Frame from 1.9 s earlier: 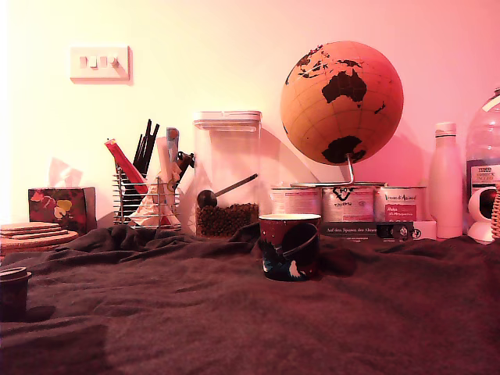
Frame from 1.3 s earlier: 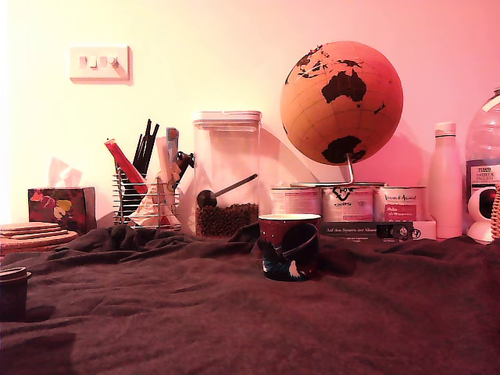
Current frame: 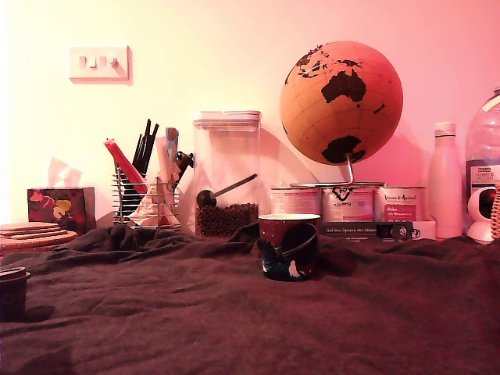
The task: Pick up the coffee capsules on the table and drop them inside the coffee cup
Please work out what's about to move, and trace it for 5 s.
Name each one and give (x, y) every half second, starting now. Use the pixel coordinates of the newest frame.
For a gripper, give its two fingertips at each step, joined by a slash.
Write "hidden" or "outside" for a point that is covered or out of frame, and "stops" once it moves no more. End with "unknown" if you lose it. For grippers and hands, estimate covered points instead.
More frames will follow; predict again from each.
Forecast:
dark coffee capsule: (8, 294) (8, 294) (8, 294) (8, 294) (8, 294) (8, 294) (8, 294) (8, 294) (19, 286) (65, 234) (95, 199)
gripper: outside outside outside outside/(1, 252) outside/(22, 265) outside/(22, 299) outside/(33, 299) outside/(17, 301) (9, 293)/(28, 291) (65, 262)/(78, 259) (97, 204)/(107, 200)

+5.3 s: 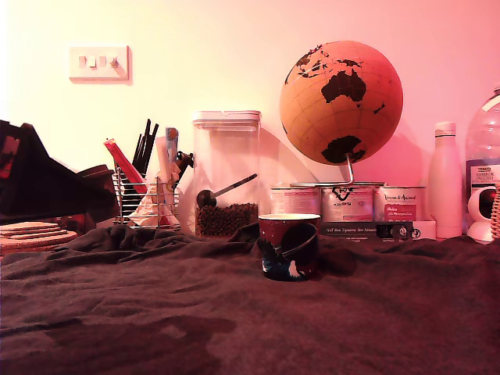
dark coffee capsule: (97, 194) (126, 161) (154, 129) (189, 126) (229, 143) (268, 160) (278, 182) hidden hidden hidden hidden
gripper: (97, 204)/(108, 199) (120, 151)/(131, 145) (143, 117)/(154, 110) (195, 136)/(206, 130) (227, 154)/(239, 149) (271, 170)/(283, 165) (280, 199)/(292, 195) (274, 209)/(292, 204) (281, 200)/(297, 194) (288, 154)/(288, 154) (264, 140)/(264, 140)

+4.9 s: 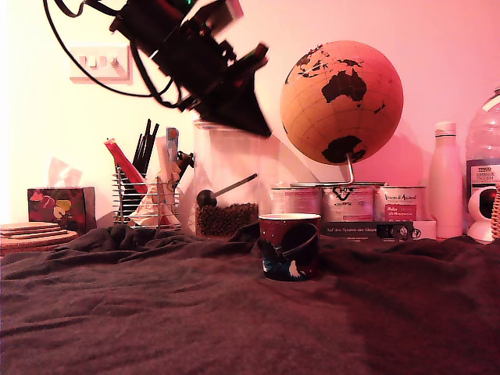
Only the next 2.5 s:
gripper: (270, 132)/(270, 132) (218, 131)/(218, 131) (117, 157)/(117, 157) (48, 172)/(48, 172) outside outside

